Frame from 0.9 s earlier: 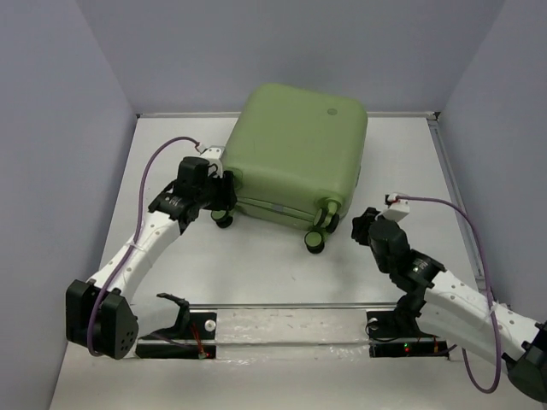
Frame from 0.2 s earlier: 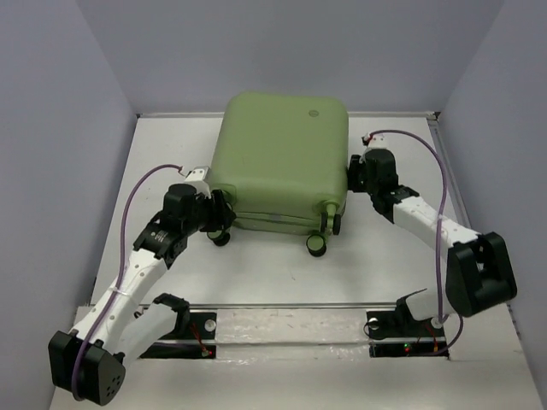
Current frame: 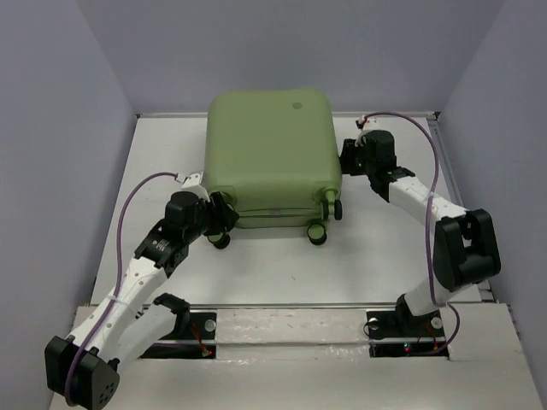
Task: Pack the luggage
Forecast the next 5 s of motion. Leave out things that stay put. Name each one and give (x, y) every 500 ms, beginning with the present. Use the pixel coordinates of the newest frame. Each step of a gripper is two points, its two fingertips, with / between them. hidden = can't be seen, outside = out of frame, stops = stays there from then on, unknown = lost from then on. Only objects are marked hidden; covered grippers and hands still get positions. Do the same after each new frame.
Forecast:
green hard-shell suitcase: (273, 161) (273, 160) (273, 159) (272, 159) (271, 158) (270, 157) (267, 155) (282, 153) (286, 150) stops
robot's left gripper: (225, 218)/(240, 216) (245, 221)/(257, 216) (245, 220)/(257, 215) (245, 220)/(258, 215) (245, 220)/(258, 215) (245, 220)/(258, 215) (244, 218)/(257, 213) (268, 214)/(278, 207) (273, 209)/(283, 202) (278, 210)/(286, 202) (262, 209)/(274, 203)
robot's right gripper: (333, 162)/(343, 161) (322, 147)/(336, 141) (356, 211)/(359, 211) (334, 206)/(342, 204) (330, 203)/(336, 201) (336, 199)/(344, 197) (334, 191)/(334, 191) (280, 217)/(280, 217) (239, 225)/(239, 225) (247, 252)/(261, 240) (261, 232)/(282, 218)

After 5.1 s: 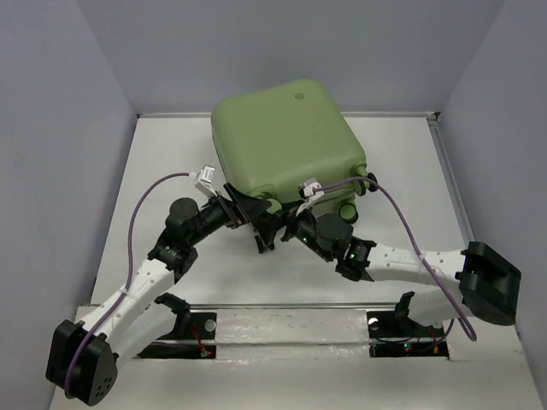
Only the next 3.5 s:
green hard-shell suitcase: (287, 154) (286, 150) (289, 153) (289, 153) (289, 153) (295, 166) (285, 159) (281, 157)
robot's left gripper: (257, 206)/(269, 201) (243, 204)/(257, 202) (242, 233)/(250, 232) (253, 218)/(265, 218) (260, 218)/(260, 218) (249, 223)/(249, 223) (199, 204)/(222, 195) (178, 188)/(202, 187)
robot's right gripper: (253, 217)/(276, 204) (253, 200)/(267, 194) (260, 203)/(275, 195) (260, 204)/(275, 196) (260, 206)/(275, 198) (285, 225)/(299, 215) (284, 227)/(284, 227) (279, 231)/(301, 211)

